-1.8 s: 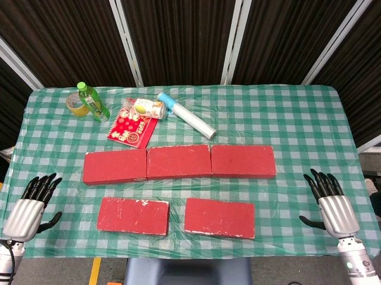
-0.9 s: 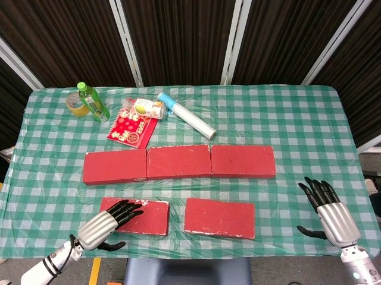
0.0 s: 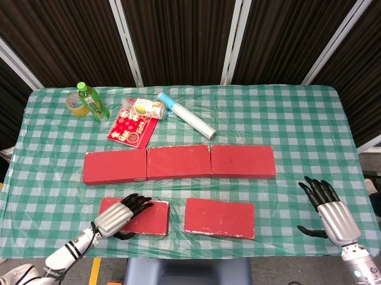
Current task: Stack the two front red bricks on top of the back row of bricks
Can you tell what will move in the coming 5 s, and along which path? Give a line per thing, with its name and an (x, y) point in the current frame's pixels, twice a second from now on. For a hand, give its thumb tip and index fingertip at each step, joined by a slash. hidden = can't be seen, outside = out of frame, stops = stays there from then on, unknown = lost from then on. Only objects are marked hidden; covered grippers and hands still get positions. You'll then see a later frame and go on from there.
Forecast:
red brick with chipped edges: (133, 216) (133, 216) (133, 214) (131, 213) (131, 208) (132, 183) (138, 155) (147, 156) (148, 159) (147, 161) (146, 162)
left robot hand: (135, 234)/(154, 204) (132, 233)/(151, 203) (130, 231)/(147, 201) (127, 229)/(145, 199) (127, 224)/(144, 192) (131, 201)/(142, 166) (139, 172)/(147, 137) (148, 173)/(157, 139) (148, 174)/(158, 142) (148, 176)/(157, 143) (147, 177)/(156, 145)

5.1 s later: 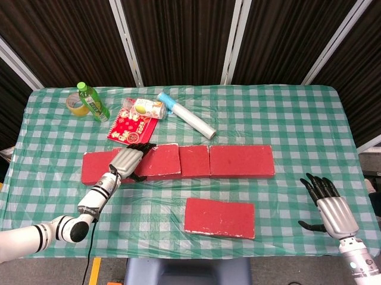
red brick with chipped edges: (220, 219) (220, 219) (220, 219) (220, 219) (220, 219) (220, 219) (220, 215) (221, 197) (226, 161) (222, 155) (216, 157)
left robot hand: (146, 178)/(156, 145) (146, 176)/(157, 145) (142, 179)/(154, 146) (116, 194)/(125, 160) (85, 213)/(90, 179) (80, 217)/(84, 182) (79, 216)/(82, 182) (75, 215)/(78, 180) (71, 210)/(72, 176) (68, 206)/(68, 173) (67, 206)/(67, 172)
right robot hand: (298, 221)/(300, 179) (298, 221)/(300, 179) (295, 223)/(296, 180) (276, 234)/(272, 190) (240, 243)/(231, 201) (224, 240)/(216, 199) (223, 234)/(214, 196) (225, 216)/(214, 180) (231, 178)/(218, 144) (227, 169)/(215, 138) (219, 172)/(207, 141)

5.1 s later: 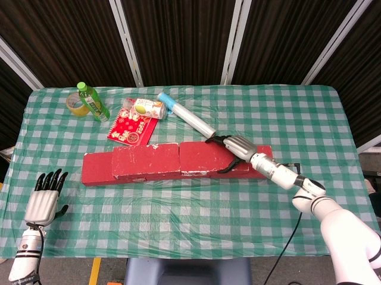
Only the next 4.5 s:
right robot hand: (217, 172)/(205, 141) (216, 172)/(203, 137) (215, 172)/(204, 136) (217, 172)/(204, 137) (218, 169)/(207, 132) (260, 164)/(252, 137) (264, 173)/(257, 151) (254, 177)/(248, 155) (249, 178)/(243, 156) (263, 183)/(254, 143)

